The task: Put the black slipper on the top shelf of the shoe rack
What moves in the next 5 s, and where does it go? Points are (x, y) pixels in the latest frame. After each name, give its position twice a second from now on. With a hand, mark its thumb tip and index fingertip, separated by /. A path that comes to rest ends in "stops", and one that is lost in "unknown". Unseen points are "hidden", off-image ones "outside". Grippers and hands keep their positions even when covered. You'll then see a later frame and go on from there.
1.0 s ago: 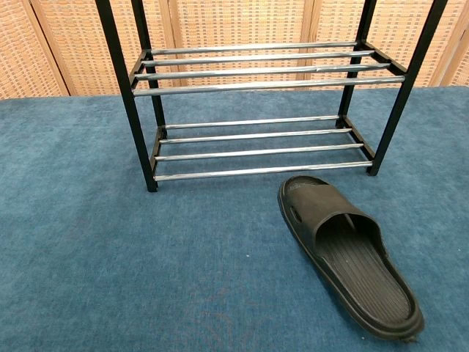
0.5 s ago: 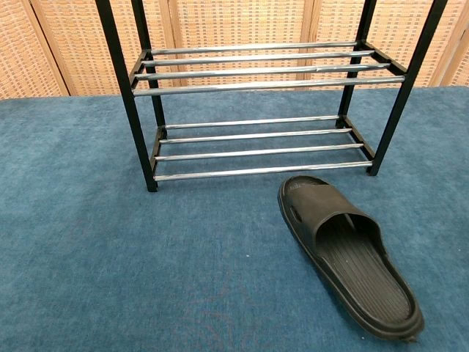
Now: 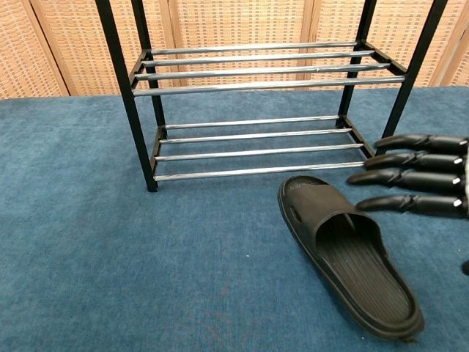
black slipper: (348, 256) (348, 256) (344, 255) (324, 253) (317, 252) (317, 252) (325, 254) (359, 229) (385, 203) (343, 100) (329, 50)
five-fingered robot hand: (463, 268)/(357, 207) (426, 292)/(324, 274) (408, 298)/(307, 275) (367, 308)/(263, 277) (364, 311)/(256, 278) (364, 309)/(263, 285) (358, 312)/(278, 292) (407, 291)/(320, 274) (463, 282)/(345, 272) (388, 158)/(304, 149) (363, 102)/(288, 96)

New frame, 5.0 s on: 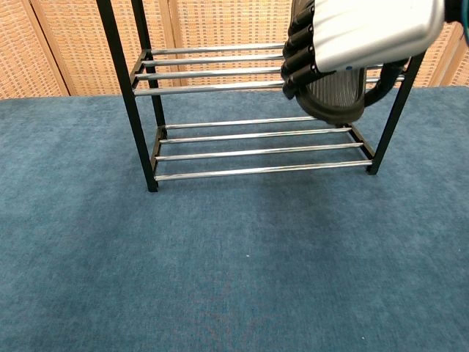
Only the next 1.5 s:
black slipper: (329, 50) (321, 37) (319, 34) (315, 34)
five-fingered robot hand: (363, 102)/(288, 96) (350, 84)/(280, 77) (355, 83)/(279, 71) (378, 89)/(280, 59)

